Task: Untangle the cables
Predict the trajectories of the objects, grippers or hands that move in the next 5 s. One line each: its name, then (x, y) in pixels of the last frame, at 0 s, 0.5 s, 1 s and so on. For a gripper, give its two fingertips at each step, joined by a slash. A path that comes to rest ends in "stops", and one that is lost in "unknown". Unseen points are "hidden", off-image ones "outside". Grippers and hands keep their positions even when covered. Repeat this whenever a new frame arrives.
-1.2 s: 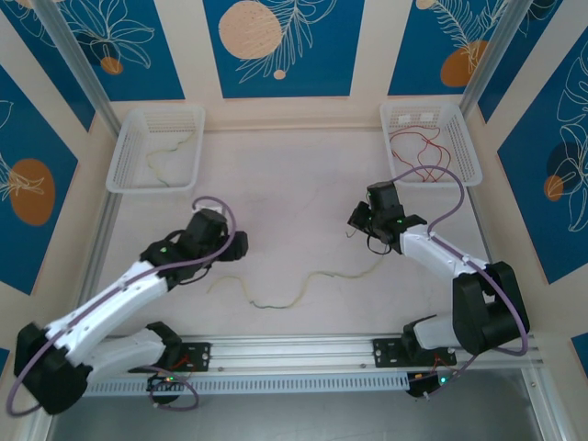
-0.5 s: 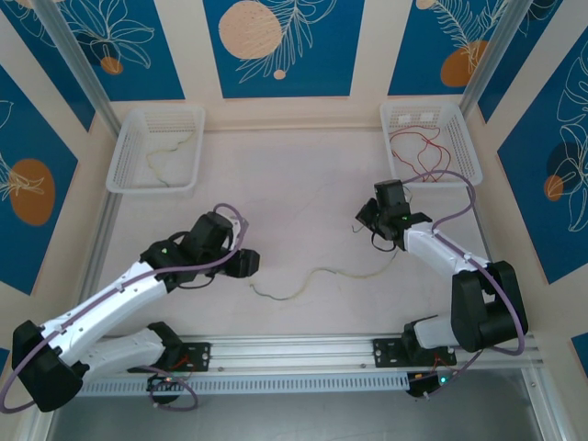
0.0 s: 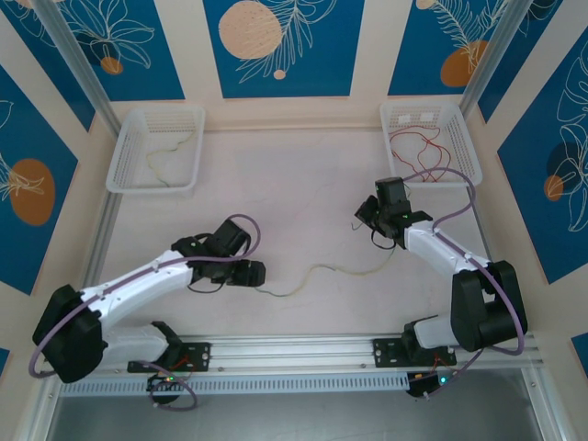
yellow-green cable: (329, 266) (319, 265) (299, 280) (278, 295) (279, 290) (279, 292) (280, 291) (270, 272) (241, 226) (177, 165) (164, 151)
robot's left gripper: (234, 276)/(259, 278) (253, 267)/(254, 267) (241, 236)/(242, 236) (239, 235)/(240, 235) (252, 238)/(260, 241) (256, 248)/(268, 251) (267, 246)/(267, 246) (253, 232)/(254, 232) (226, 185)/(227, 185) (128, 137)/(129, 137) (108, 125)/(108, 124)
robot's right gripper: (365, 211)/(365, 212) (327, 210)/(328, 210) (254, 273)/(254, 272) (262, 319)/(262, 318) (265, 295)/(265, 294) (268, 290)/(268, 289) (271, 275)/(271, 274) (277, 266)/(288, 243) (305, 228)/(330, 208) (320, 231)/(346, 216) (323, 235)/(349, 220)

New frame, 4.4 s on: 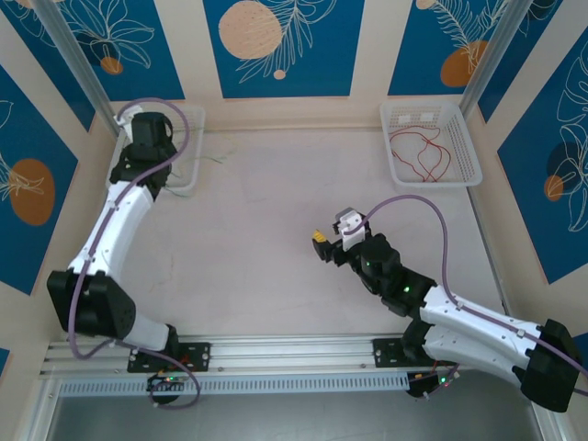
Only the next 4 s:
yellow-green cable: (180, 167) (166, 154) (159, 147) stops
robot's left gripper: (147, 142)/(147, 142) (104, 121)/(105, 120) (119, 140)/(123, 137) (105, 161)/(126, 141) (141, 207)/(176, 194) (137, 242)/(172, 231) (157, 222)/(191, 220) (153, 215)/(188, 213) (168, 219)/(201, 220)
robot's right gripper: (318, 231)/(344, 216) (323, 234)/(349, 220) (323, 237)/(349, 222) (324, 233)/(351, 217) (380, 205)/(413, 205) (394, 216)/(425, 223) (384, 210)/(412, 213) (371, 207)/(400, 206) (375, 204)/(405, 203)

